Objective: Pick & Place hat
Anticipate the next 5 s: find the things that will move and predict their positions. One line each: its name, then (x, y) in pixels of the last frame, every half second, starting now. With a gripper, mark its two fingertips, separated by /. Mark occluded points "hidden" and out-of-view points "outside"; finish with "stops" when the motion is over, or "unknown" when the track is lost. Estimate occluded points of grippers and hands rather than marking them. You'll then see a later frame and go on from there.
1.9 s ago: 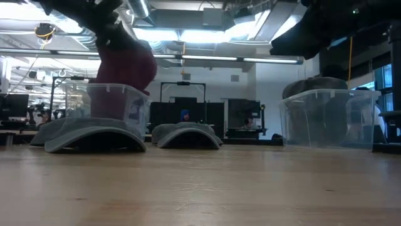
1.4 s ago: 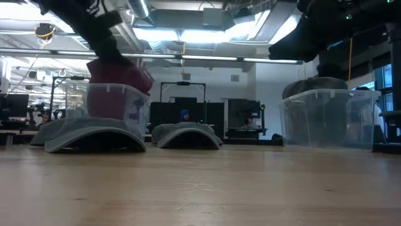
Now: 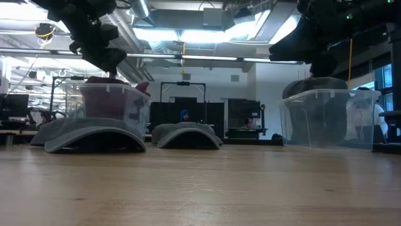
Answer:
gray cap: (187, 136) (187, 136) (187, 136) (187, 136) (187, 136) (187, 136) (189, 135) (207, 120) (228, 84) (240, 52) (250, 40)
robot's left gripper: (108, 72)/(115, 75) (142, 51)/(147, 50) (174, 62)/(178, 61) (191, 101)/(193, 100) (192, 120)/(193, 129) (188, 123)/(191, 134) (188, 129)/(189, 130) (205, 100)/(205, 101) (214, 46)/(213, 47) outside outside
robot's right gripper: (270, 52)/(270, 59) (270, 52)/(270, 59) (270, 52)/(270, 60) (268, 62)/(269, 68) (266, 72)/(267, 76) (266, 71)/(266, 75) (266, 71)/(266, 75) (261, 65)/(264, 76) (264, 51)/(268, 63) (274, 39)/(274, 59) (276, 35)/(275, 57)

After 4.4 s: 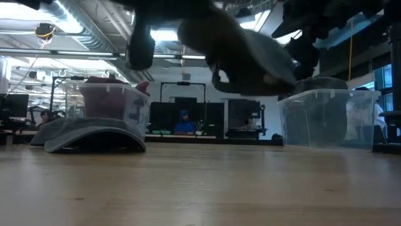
gray cap: (238, 55) (248, 42) (258, 30) (268, 17) (268, 13) (259, 20) (257, 44) (282, 47) (288, 27) (313, 43) (331, 54)
robot's left gripper: (213, 7)/(213, 8) outside outside outside outside outside outside outside (177, 31)/(186, 32) (177, 36)/(186, 38) (177, 36)/(186, 38)
robot's right gripper: (273, 38)/(274, 58) (275, 35)/(275, 57) (280, 31)/(277, 54) (280, 25)/(277, 50) (276, 26)/(274, 38) (271, 35)/(271, 38) (268, 32)/(267, 35) (274, 24)/(274, 26) (290, 2)/(291, 3) (312, 8)/(312, 7) (322, 23)/(322, 22)

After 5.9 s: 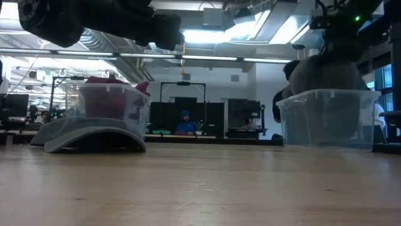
gray cap: (330, 93) (329, 101) (328, 109) stops
gray cap: (88, 135) (88, 135) (88, 135) (88, 135) (88, 135) (88, 135) (88, 135) (104, 137) (120, 139) (122, 139) (125, 138)
robot's left gripper: (176, 37)/(185, 39) (176, 37)/(185, 40) (176, 37)/(185, 40) (166, 42)/(175, 45) (178, 13)/(186, 7) (180, 65)/(180, 50) (100, 116)/(104, 112) (103, 133)/(105, 132) (133, 113)/(133, 112) (117, 118)/(121, 120) (109, 142)/(116, 146)
robot's right gripper: (318, 63)/(318, 62) (321, 83)/(321, 81) (325, 85)/(325, 79) (309, 69)/(316, 64) (261, 43)/(264, 48) (255, 57)/(254, 62) (253, 63)/(255, 66) (253, 65)/(255, 67) (253, 66)/(255, 68) (254, 69)/(256, 70) (254, 77)/(256, 77)

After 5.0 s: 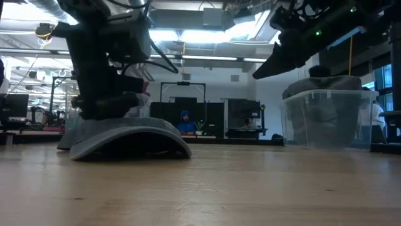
gray cap: (125, 138) (126, 138) (126, 138) (162, 128) (200, 115) (217, 106) (217, 106) (221, 109) (237, 101) (271, 70) (307, 38)
robot's left gripper: (109, 142)/(116, 146) (114, 147)/(119, 151) (121, 150)/(121, 150) (149, 122)/(149, 122) (202, 70)/(202, 70) (208, 61)/(208, 61) (209, 59)/(209, 59) (210, 57)/(211, 58) (211, 52)/(213, 54) (207, 14)/(209, 9) (201, 27)/(204, 22)
robot's right gripper: (254, 77)/(256, 77) (253, 82)/(255, 81) (253, 82)/(255, 81) (253, 80)/(254, 82) (237, 37)/(237, 49) (232, 43)/(233, 57) (228, 50)/(228, 57) (229, 56)/(229, 56) (232, 48)/(232, 48) (257, 19)/(257, 19) outside

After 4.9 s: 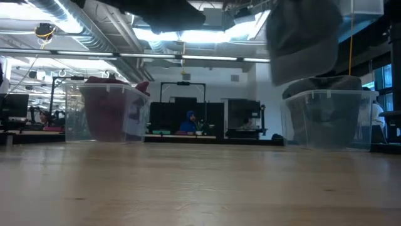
gray cap: (303, 36) (320, 43) (320, 49) (324, 56) (322, 50) (326, 53) (325, 61) (324, 56) (326, 75) (335, 79) (334, 88)
robot's left gripper: (202, 24)/(205, 18) (200, 34)/(203, 29) (200, 35)/(203, 29) (200, 35)/(203, 29) (198, 38)/(202, 33) (198, 39)/(201, 34) (197, 40)/(201, 36) (197, 43)/(200, 39) (192, 57)/(196, 54) (190, 54)/(195, 52) (194, 52)/(198, 48)
robot's right gripper: outside/(288, 0) (307, 11)/(307, 11) (318, 11)/(318, 11) (320, 24)/(320, 24) (319, 18)/(319, 18) (321, 17)/(321, 17) (320, 27)/(320, 27) (318, 20)/(318, 20) (333, 42)/(333, 42) (336, 44)/(336, 43) (336, 51)/(336, 51)

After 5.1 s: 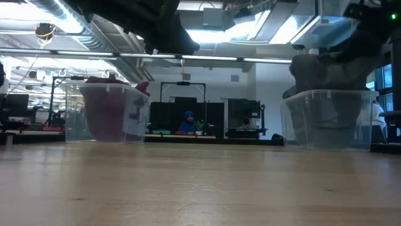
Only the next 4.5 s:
gray cap: (333, 90) (332, 93) (330, 100) (330, 99) (330, 94) (330, 93) (330, 95) (331, 97) (335, 102) (328, 105)
robot's left gripper: (194, 52)/(198, 48) (192, 54)/(198, 51) (192, 56)/(197, 53) (191, 56)/(197, 54) (191, 56)/(197, 54) (191, 57)/(196, 54) stops
robot's right gripper: (336, 58)/(337, 57) (339, 54)/(339, 54) (334, 74)/(334, 73) (335, 74)/(335, 74) (323, 52)/(331, 49) (325, 52)/(325, 52) (327, 79)/(330, 73) (329, 79)/(335, 74) (328, 100)/(336, 97) (316, 97)/(323, 93)

